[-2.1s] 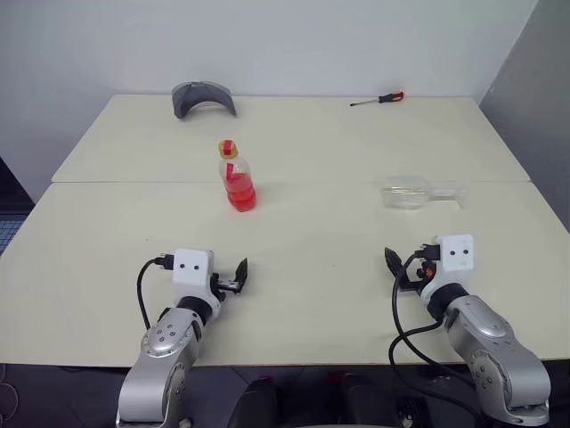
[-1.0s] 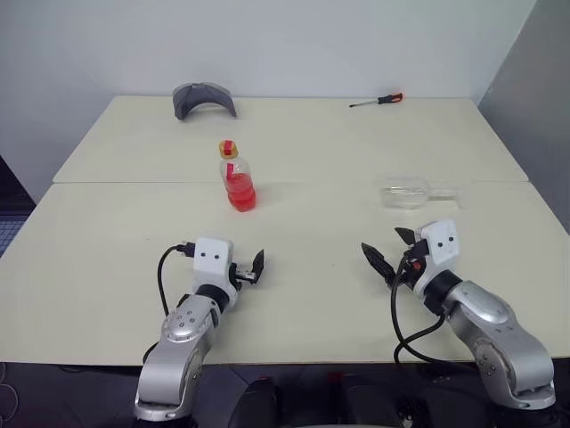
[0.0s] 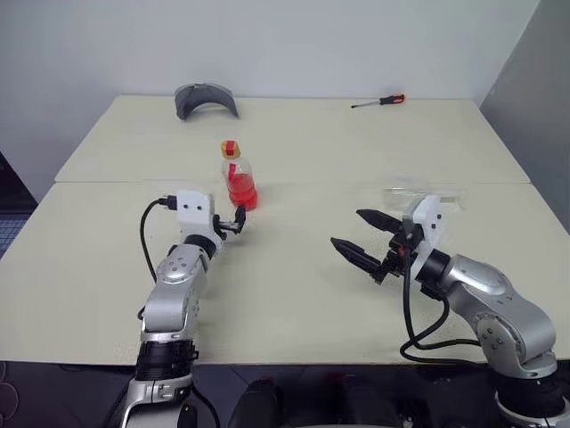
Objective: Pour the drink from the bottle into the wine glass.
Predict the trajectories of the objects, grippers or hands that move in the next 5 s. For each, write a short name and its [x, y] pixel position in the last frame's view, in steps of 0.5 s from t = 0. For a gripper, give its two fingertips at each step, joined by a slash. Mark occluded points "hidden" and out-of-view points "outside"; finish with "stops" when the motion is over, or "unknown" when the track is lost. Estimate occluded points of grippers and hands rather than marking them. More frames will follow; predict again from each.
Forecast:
plastic bottle of red drink: [237, 179] [237, 179] [237, 179] [237, 179] [237, 179] [235, 178] [241, 189] [260, 222] [274, 227] [288, 222] [292, 222]
yellow bottle cap with red tape: [228, 149] [228, 149] [228, 149] [228, 149] [228, 149] [227, 147] [234, 158] [256, 190] [273, 194] [289, 188] [294, 188]
left gripper: [194, 203]/[243, 204] [198, 189]/[245, 189] [206, 182]/[252, 183] [212, 180]/[255, 181] [214, 178]/[257, 179] [218, 176]/[254, 177] [228, 186]/[257, 188] [249, 214]/[278, 222] [264, 217]/[293, 230] [281, 211]/[308, 227] [284, 211]/[311, 227]
right gripper: [330, 238]/[356, 211] [328, 237]/[354, 209] [327, 235]/[353, 207] [325, 235]/[351, 205] [325, 234]/[352, 205] [325, 233]/[352, 204] [323, 228]/[351, 200] [316, 215]/[344, 189] [287, 199]/[314, 173] [269, 191]/[295, 167] [270, 187]/[291, 168]

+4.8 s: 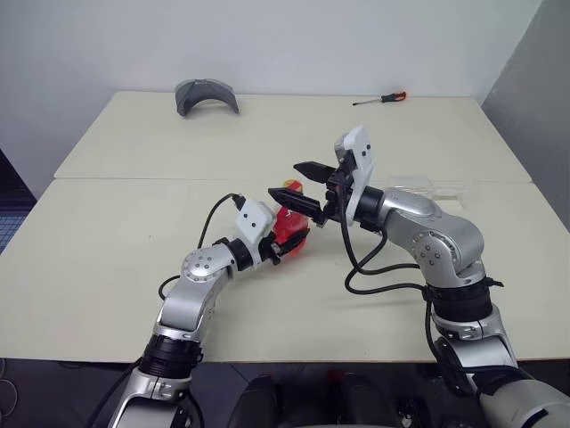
plastic bottle of red drink: [291, 223] [293, 220] [280, 227] [290, 259] [270, 238] [271, 214] [273, 213] [275, 213] stops
yellow bottle cap with red tape: [293, 189] [295, 186] [275, 193] [278, 229] [257, 211] [260, 185] [263, 183] stops
left gripper: [283, 211]/[311, 228] [286, 210]/[313, 226] [274, 215]/[300, 231] [290, 244]/[313, 260] [265, 225]/[288, 235] [264, 204]/[287, 212] [267, 203]/[289, 212] stops
right gripper: [267, 190]/[293, 166] [276, 182]/[287, 172] [257, 194]/[263, 178] [231, 241]/[224, 196] [276, 196]/[289, 158] [270, 192]/[291, 157] [263, 187]/[286, 153] [256, 188]/[280, 154] [254, 185]/[267, 164] [259, 177]/[263, 170] [268, 173]/[271, 169]

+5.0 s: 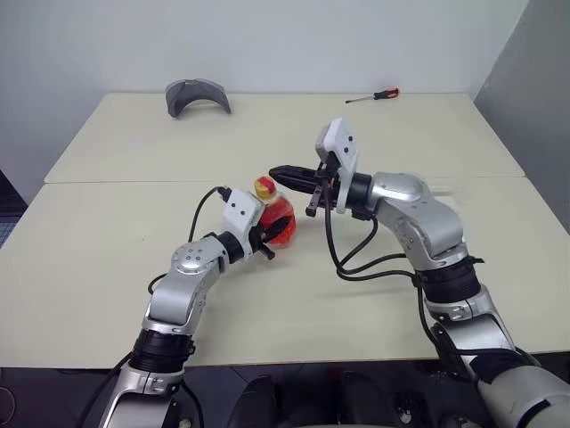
right gripper: [268, 173]/[271, 169] [264, 196]/[277, 169] [250, 196]/[267, 164] [252, 195]/[269, 163] [255, 195]/[272, 163] [268, 196]/[284, 165] [296, 198]/[312, 170] [283, 195]/[300, 166] [264, 191]/[281, 160] [285, 191]/[303, 162] [287, 199]/[304, 169]

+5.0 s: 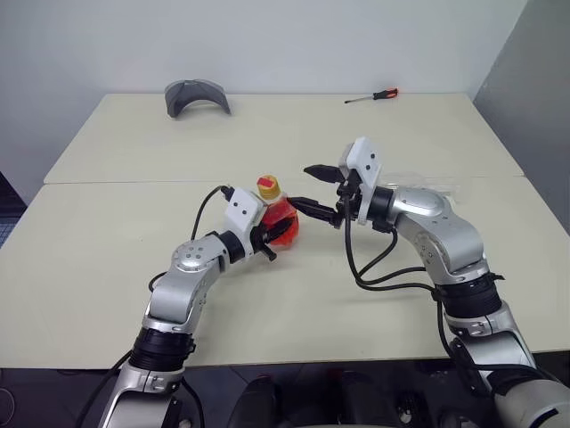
plastic bottle of red drink: [279, 218] [277, 217] [278, 216] [279, 214] [278, 214] [277, 216] [274, 227] [271, 238] [283, 263] [286, 263] [281, 256]
yellow bottle cap with red tape: [268, 186] [267, 185] [267, 185] [268, 183] [268, 182] [266, 185] [261, 195] [255, 206] [241, 195] [289, 177] [358, 214]
left gripper: [273, 207]/[295, 217] [272, 206]/[294, 216] [272, 205]/[294, 215] [272, 204]/[295, 213] [273, 203]/[295, 213] [272, 205]/[295, 216] [272, 216]/[294, 228] [272, 226]/[293, 240] [286, 251]/[306, 268] [288, 252]/[308, 268] [280, 244]/[301, 258]
right gripper: [287, 199]/[304, 169] [273, 191]/[290, 162] [278, 186]/[296, 158] [278, 198]/[294, 169] [262, 193]/[278, 162] [253, 193]/[268, 163] [250, 204]/[256, 177] [246, 215]/[245, 192] [233, 206]/[226, 183] [281, 186]/[278, 165] [347, 214]/[356, 203]

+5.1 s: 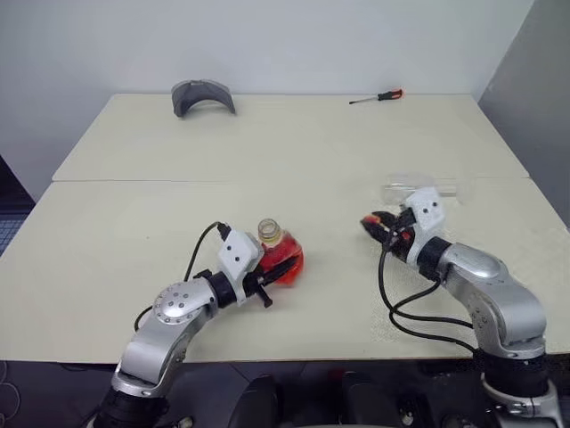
plastic bottle of red drink: [280, 254] [287, 250] [282, 256] [232, 220] [184, 205] [186, 201] [192, 196] [194, 194] [197, 191] stops
yellow bottle cap with red tape: [371, 224] [411, 249] [410, 249] hidden hidden hidden hidden hidden hidden hidden hidden
left gripper: [279, 243]/[300, 256] [284, 238]/[305, 252] [279, 244]/[301, 258] [221, 211]/[248, 216] [169, 196]/[197, 196] [171, 193]/[199, 193] [177, 190]/[205, 190] [177, 188]/[208, 189] [175, 190]/[222, 191] [173, 201]/[224, 202] [182, 221]/[234, 223]
right gripper: [361, 222]/[372, 213] [405, 251]/[420, 243] [394, 245]/[434, 235] [324, 243]/[349, 216] [289, 233]/[311, 198] [283, 223]/[306, 190] [285, 221]/[309, 189] [286, 220]/[310, 188] [286, 220]/[311, 188] [287, 221]/[311, 188] [303, 223]/[329, 196]

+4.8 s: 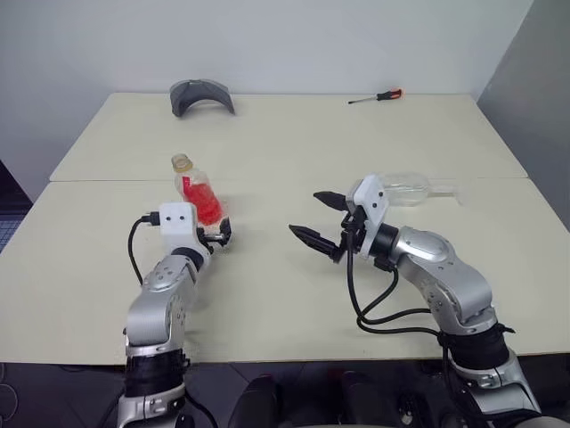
plastic bottle of red drink: [198, 191] [198, 191] [198, 191] [196, 192] [196, 193] [196, 193] [195, 193] [194, 193] [193, 194] [188, 195] [184, 197]
yellow bottle cap with red tape: hidden hidden [410, 249] [410, 249] [410, 249] [410, 249] [409, 249] [408, 249] [407, 248] [403, 247] [398, 245]
clear wine glass: [418, 189] [418, 189] [418, 189] [418, 189] [418, 189] [418, 189] [418, 189] [418, 189] [414, 186] [396, 172] [378, 158]
left gripper: [175, 217]/[227, 218] [193, 228]/[245, 232] [218, 237]/[264, 246] [271, 245]/[304, 264] [291, 238]/[320, 261] [301, 228]/[329, 252] [306, 225]/[334, 249] [305, 225]/[333, 250] [298, 231]/[326, 255] [290, 238]/[320, 261] [283, 245]/[313, 267]
right gripper: [289, 226]/[313, 194] [324, 220]/[353, 198] [377, 233]/[422, 221] [410, 231]/[452, 212] [422, 217]/[457, 194] [430, 203]/[458, 175] [432, 195]/[458, 168] [429, 193]/[453, 166] [423, 191]/[443, 167] [409, 181]/[422, 166] [395, 171]/[401, 164]

